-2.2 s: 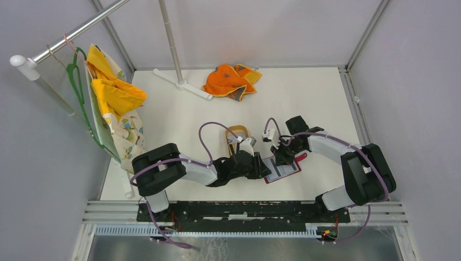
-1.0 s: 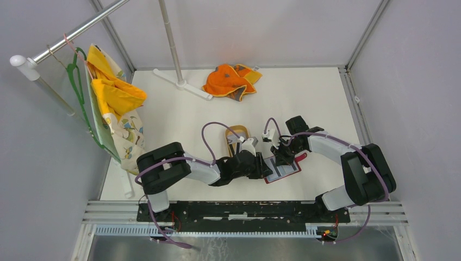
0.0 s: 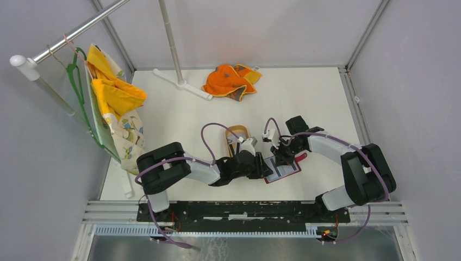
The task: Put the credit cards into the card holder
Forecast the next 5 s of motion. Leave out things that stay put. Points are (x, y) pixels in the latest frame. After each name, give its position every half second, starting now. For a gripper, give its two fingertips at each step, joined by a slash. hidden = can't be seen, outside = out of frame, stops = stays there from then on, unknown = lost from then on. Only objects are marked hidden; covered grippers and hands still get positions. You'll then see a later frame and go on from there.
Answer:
robot's left gripper: (267, 172)/(272, 172) (267, 172)/(272, 172) (269, 172)/(274, 172) (272, 170)/(277, 170) (276, 166)/(282, 165) (273, 161)/(279, 162) (270, 177)/(270, 177) (260, 175)/(261, 175) (248, 175)/(253, 176) (253, 172)/(259, 173) (258, 171)/(262, 171)
robot's right gripper: (276, 164)/(276, 164) (276, 164)/(276, 164) (276, 165)/(276, 164) (276, 164)/(277, 161) (280, 157)/(281, 154) (282, 160)/(282, 159) (285, 163)/(285, 163) (278, 167)/(278, 167) (274, 162)/(274, 159) (276, 173)/(275, 172) (274, 171)/(274, 170)

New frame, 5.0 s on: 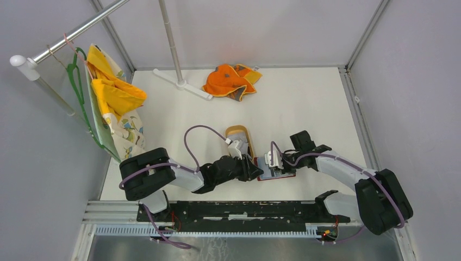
robot's left gripper: (259, 170)/(263, 171) (260, 170)/(263, 170) (260, 169)/(265, 170) (262, 169)/(266, 169) (263, 170)/(268, 170) (266, 169)/(271, 169) (275, 165)/(281, 166) (278, 167)/(284, 167) (271, 156)/(272, 157) (235, 140)/(246, 142) (236, 142)/(246, 145)
robot's right gripper: (274, 171)/(274, 170) (274, 170)/(274, 170) (274, 170)/(274, 169) (274, 170)/(274, 169) (274, 170)/(274, 169) (275, 170)/(275, 166) (283, 159)/(285, 152) (283, 161)/(285, 157) (292, 148)/(297, 140) (276, 148)/(279, 131) (277, 152)/(281, 135)

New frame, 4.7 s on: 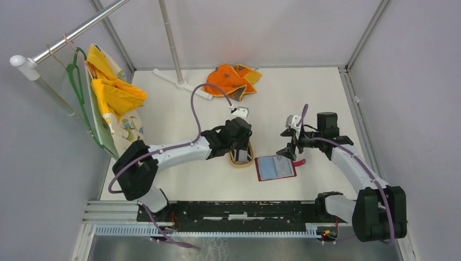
red card holder: (276, 167) (276, 167) (276, 167) (276, 167) (276, 167) (279, 168) (284, 169) (288, 169) stops
oval wooden tray: (240, 146) (240, 146) (240, 146) (240, 146) (241, 148) (245, 151) (250, 153) (254, 155) stops
robot's left gripper: (236, 139)/(246, 141) (233, 145)/(245, 148) (233, 146)/(247, 151) (237, 147)/(247, 150) (240, 150)/(248, 153) (245, 153)/(251, 154) (250, 156)/(254, 156) (257, 158)/(259, 158) (257, 160)/(261, 160) stops

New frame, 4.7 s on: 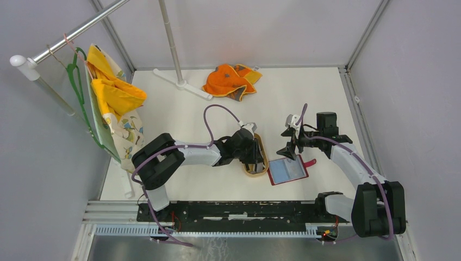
robot's left gripper: (259, 160)/(263, 160) (259, 161)/(264, 162) (258, 159)/(262, 159) (258, 159)/(261, 159) (258, 160)/(258, 160) (255, 153)/(255, 153) (249, 146)/(249, 146) (250, 140)/(250, 140) (253, 142)/(253, 142) (250, 142)/(253, 143) (251, 144)/(254, 145)
robot's right gripper: (277, 152)/(281, 135) (277, 152)/(281, 135) (277, 152)/(281, 135) (277, 152)/(281, 135) (276, 153)/(279, 137) (270, 160)/(271, 143) (257, 150)/(261, 135) (252, 154)/(256, 144) (250, 151)/(252, 145) (252, 150)/(252, 150) (253, 151)/(253, 151)

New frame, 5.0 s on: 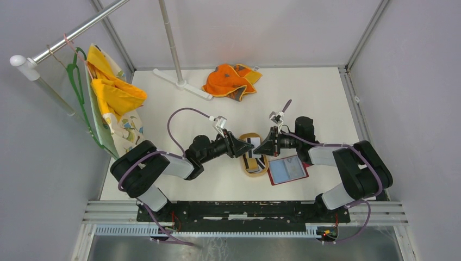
silver credit card with black stripe: (254, 146) (255, 147) (256, 145) (256, 145) (256, 145) (255, 145) (253, 146) (251, 147) (252, 146) (255, 142) (261, 138)
robot's left gripper: (251, 144)/(254, 146) (253, 147)/(253, 147) (255, 145)/(255, 145) (252, 146)/(255, 148) (251, 150)/(252, 151) (251, 152)/(251, 152) (249, 153)/(249, 153) (247, 156)/(247, 156) (246, 155)/(246, 155) (244, 156)/(244, 156) (249, 153)/(249, 153)
robot's right gripper: (254, 151)/(254, 151) (254, 154)/(254, 151) (253, 154)/(253, 152) (252, 154)/(252, 154) (252, 154)/(252, 154) (252, 155)/(252, 154) (252, 156)/(252, 155) (254, 156)/(254, 156) (256, 155)/(256, 154) (259, 151)/(259, 151) (262, 146)/(262, 146)

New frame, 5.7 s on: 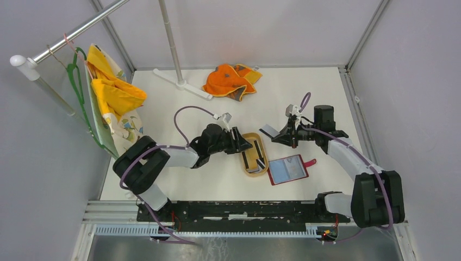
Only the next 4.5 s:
silver credit card with black stripe: (269, 131) (276, 135) (280, 140) (274, 148) (269, 152) (269, 153) (270, 151) (267, 148) (262, 152) (260, 157)
robot's left gripper: (244, 146)/(251, 145) (231, 139)/(242, 139) (219, 140)/(230, 146) (223, 146)/(230, 155) (225, 148)/(232, 159) (226, 148)/(234, 158) (232, 142)/(241, 152) (239, 155)/(247, 168) (243, 152)/(254, 165) (250, 151)/(254, 159)
robot's right gripper: (272, 139)/(272, 139) (277, 142)/(277, 142) (281, 148)/(281, 148) (275, 153)/(275, 153) (270, 156)/(270, 156) (271, 158)/(271, 158) (273, 154)/(273, 154) (266, 152)/(266, 152) (263, 157)/(263, 157) (261, 164)/(261, 164)

